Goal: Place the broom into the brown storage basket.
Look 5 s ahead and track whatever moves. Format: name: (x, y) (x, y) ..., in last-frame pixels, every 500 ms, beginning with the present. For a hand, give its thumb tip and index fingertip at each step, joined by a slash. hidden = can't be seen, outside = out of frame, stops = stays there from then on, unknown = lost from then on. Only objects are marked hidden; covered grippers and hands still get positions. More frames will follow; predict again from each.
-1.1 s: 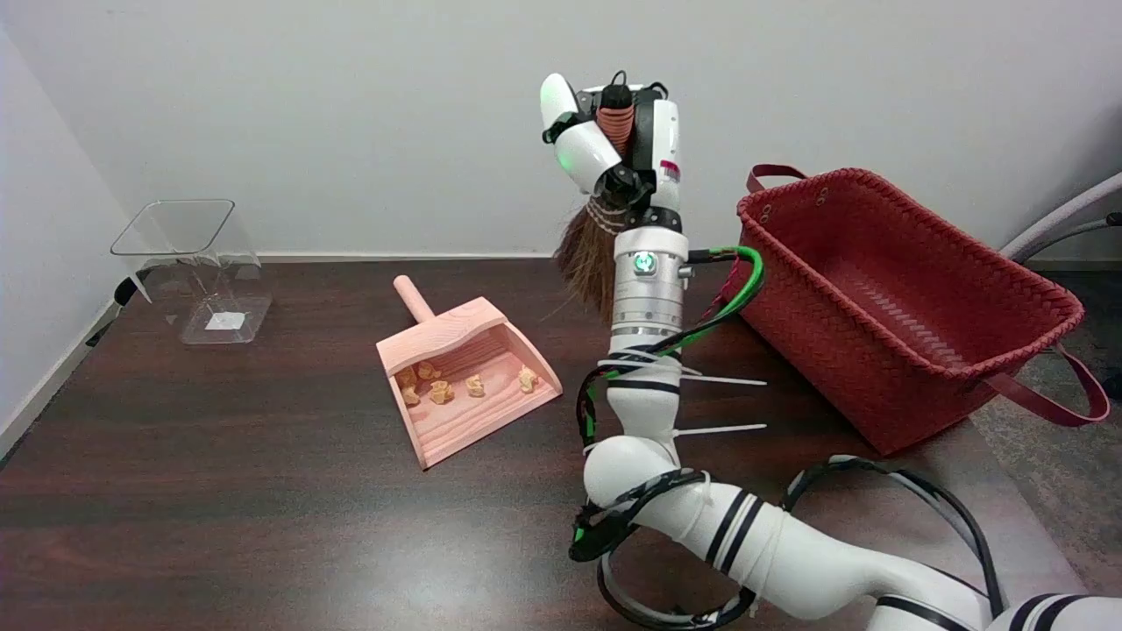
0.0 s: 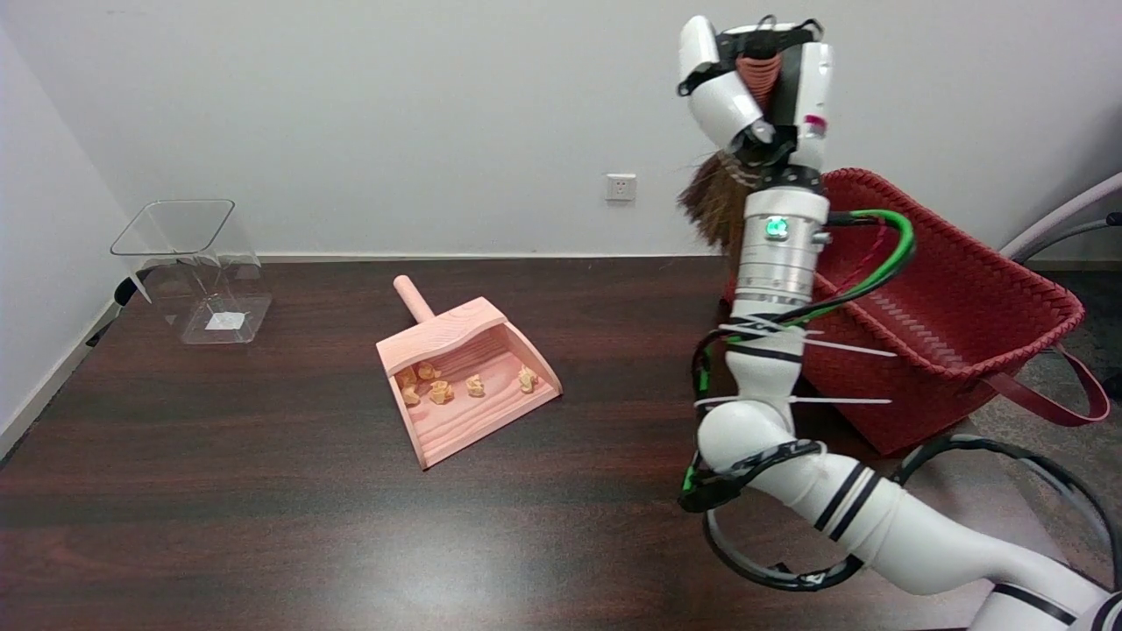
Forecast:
straw hand broom: (740, 154) (787, 161) (834, 168) (882, 175) (864, 193) (843, 209) (820, 229) (814, 242) (811, 248) (809, 254) (815, 260)
white robot hand: (701, 25)/(731, 37) (756, 32)/(784, 44) (811, 40)/(837, 52) (866, 47)/(891, 60) (846, 73)/(869, 84) (819, 96)/(842, 106) (790, 121)/(813, 130) (786, 138)/(808, 146) (785, 147)/(806, 150) (778, 153)/(804, 130) (822, 151)/(874, 91)

